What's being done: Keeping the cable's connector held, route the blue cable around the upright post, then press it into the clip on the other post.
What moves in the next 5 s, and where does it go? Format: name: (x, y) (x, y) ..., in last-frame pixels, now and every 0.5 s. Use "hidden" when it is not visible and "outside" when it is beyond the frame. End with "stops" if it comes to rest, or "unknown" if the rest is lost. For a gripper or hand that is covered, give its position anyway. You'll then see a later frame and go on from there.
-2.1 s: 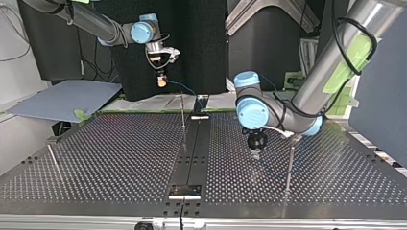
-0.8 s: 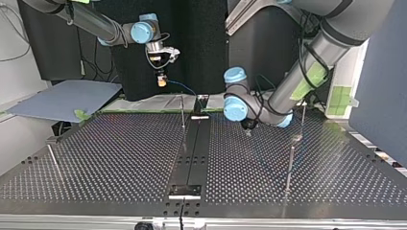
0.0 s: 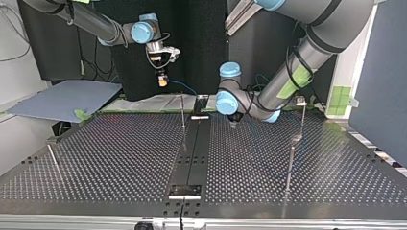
blue cable with connector: (252, 133) (252, 132) (252, 130) (252, 129) (252, 128) (252, 128) (252, 128) (252, 128) (252, 128) (251, 126) (249, 124)
robot's left gripper: (235, 122) (224, 114) (208, 106) (197, 88) (187, 83) (184, 87) (188, 92) (188, 92) (189, 92) (186, 95) (191, 99)
robot's right gripper: (164, 81) (164, 81) (166, 81) (166, 81) (166, 81) (167, 81) (167, 81) (166, 81) (165, 81) (162, 84) (157, 88)

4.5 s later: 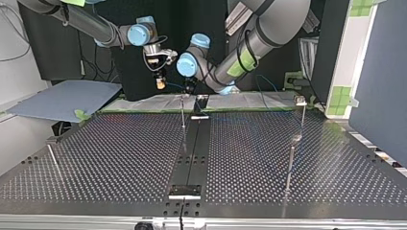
blue cable with connector: (251, 126) (249, 124) (247, 123) (246, 121) (245, 120) stops
robot's left gripper: (186, 95) (191, 99) (190, 101) (191, 103) (189, 104) (190, 101) stops
robot's right gripper: (162, 84) (157, 88) (151, 92) (148, 94) (146, 95) (146, 97) (146, 98) stops

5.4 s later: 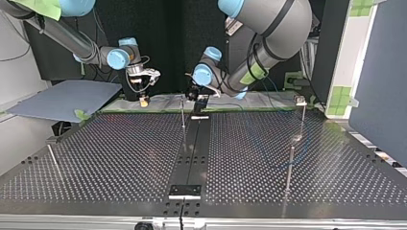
robot's left gripper: (187, 101) (187, 103) (188, 103) (187, 109) (188, 108) (189, 105) (188, 107) (190, 113) (191, 113) (194, 110) (193, 109)
robot's right gripper: (145, 102) (145, 102) (145, 103) (144, 104) (144, 104) (145, 103) (144, 105) (141, 108) stops

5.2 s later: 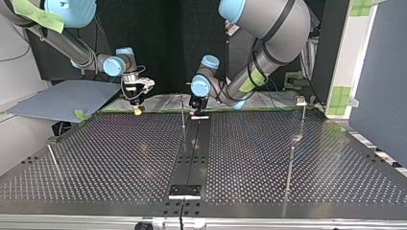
robot's left gripper: (192, 109) (194, 105) (196, 102) (195, 99) (193, 99) (190, 96) (173, 80) (169, 75) (176, 81) (191, 97) (189, 93)

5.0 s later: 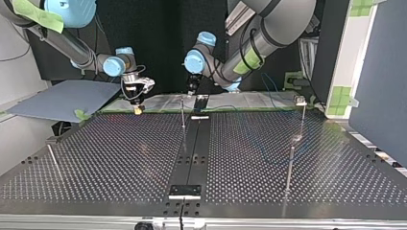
robot's left gripper: (189, 93) (189, 92) (190, 91) (192, 90) (202, 83) (210, 74) (217, 65) (217, 68) stops

